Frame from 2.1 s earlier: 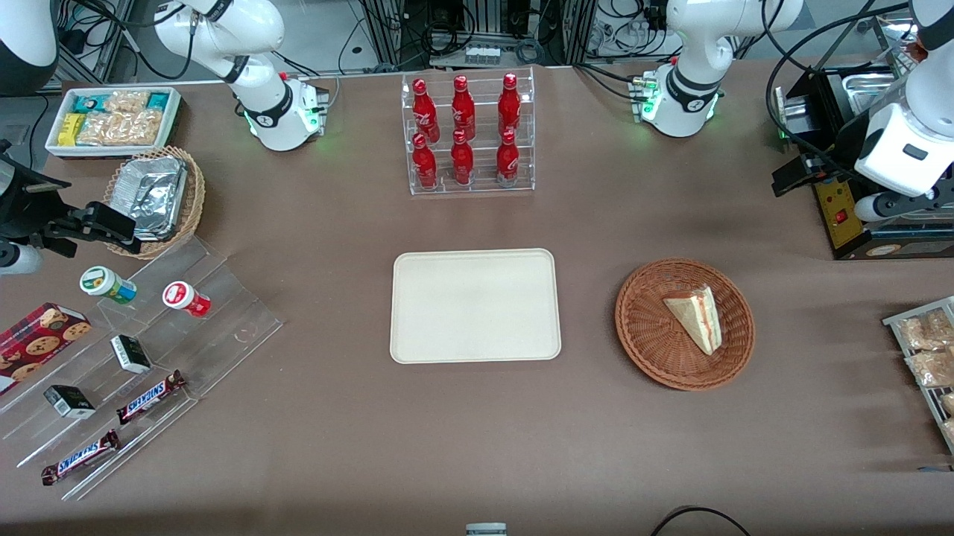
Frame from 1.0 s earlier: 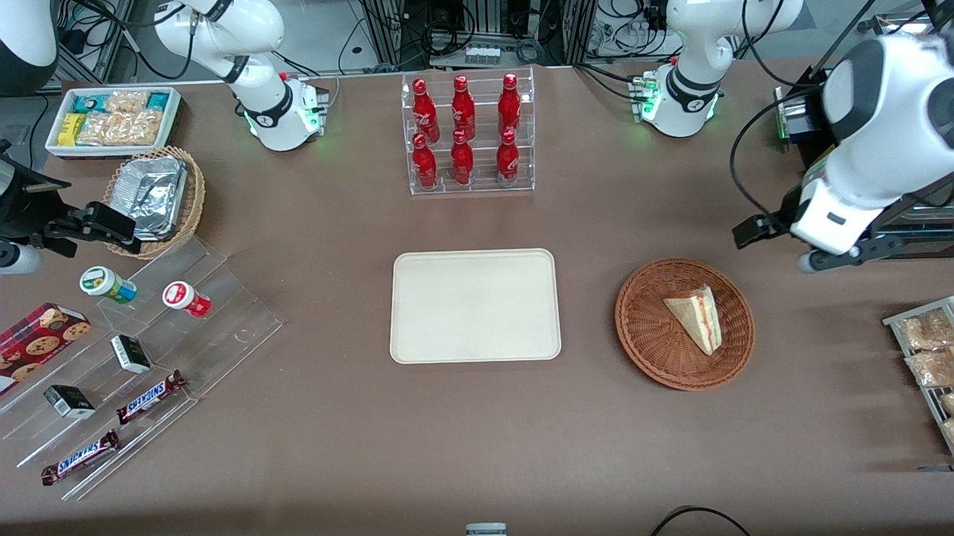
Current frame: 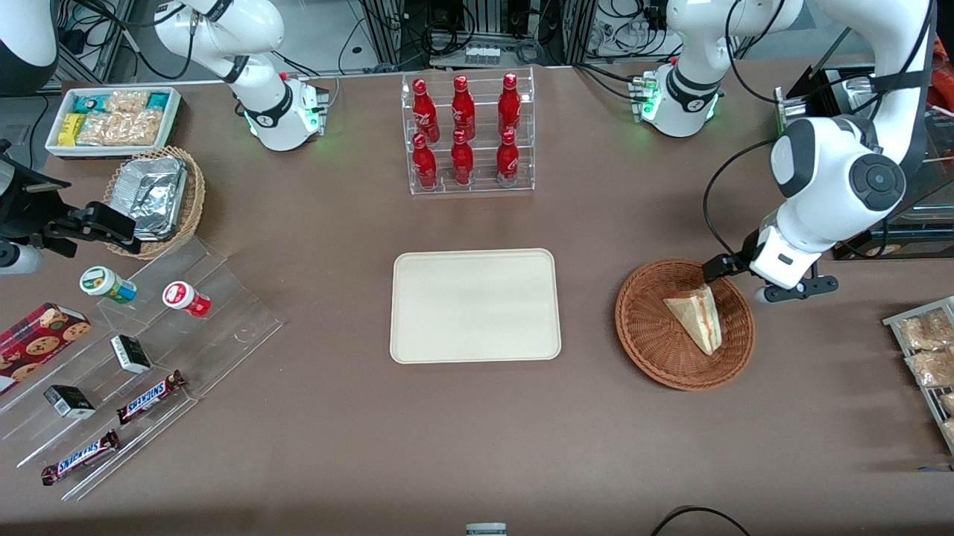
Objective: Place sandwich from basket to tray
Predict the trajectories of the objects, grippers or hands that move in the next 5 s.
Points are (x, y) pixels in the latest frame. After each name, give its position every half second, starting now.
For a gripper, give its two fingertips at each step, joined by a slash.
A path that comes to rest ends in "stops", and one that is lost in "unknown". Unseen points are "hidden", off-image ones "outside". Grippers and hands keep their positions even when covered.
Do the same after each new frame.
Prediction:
wrapped triangular sandwich: (696, 317) (696, 317) (696, 317) (696, 317) (696, 317) (701, 315) (708, 306) (682, 299) (632, 300) (579, 301) (539, 302)
gripper: (708, 279)/(749, 271) (706, 300)/(741, 283) (701, 302)/(734, 282) (686, 308)/(718, 287) (685, 311)/(709, 294) (695, 304)/(701, 300) (711, 287)/(717, 284) (684, 276)/(691, 274) (635, 277)/(642, 276) (576, 282)/(583, 281) (534, 280)/(541, 279)

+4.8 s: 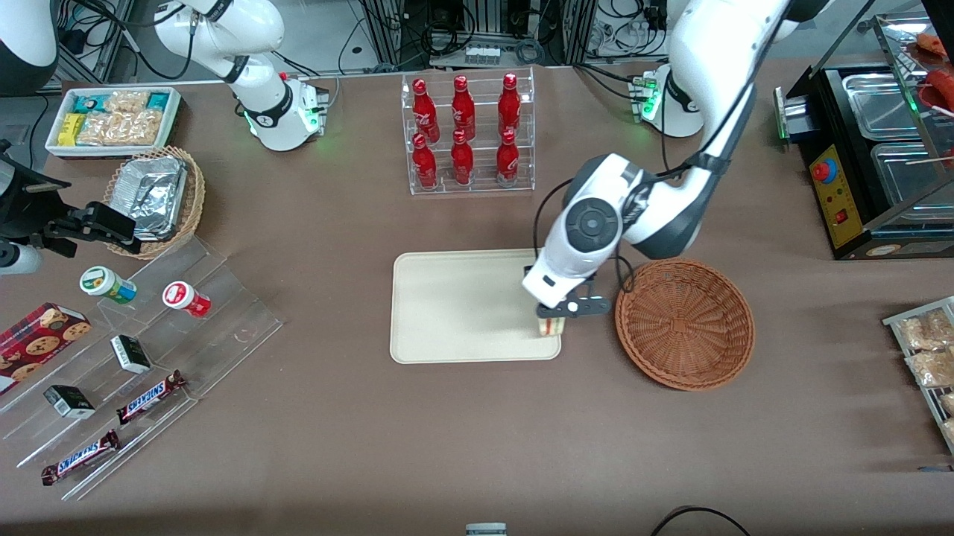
wrapped triangular sandwich: (550, 302) (524, 302) (516, 306) (508, 310) stops
gripper: (550, 282)/(556, 281) (524, 282)/(530, 281) (514, 287)/(520, 287) (510, 292)/(516, 292) (512, 295)/(518, 295) (497, 296)/(525, 294) (491, 301)/(531, 297) (507, 309)/(549, 301) (538, 313)/(583, 302) (603, 311)/(652, 296) (673, 294)/(725, 279)

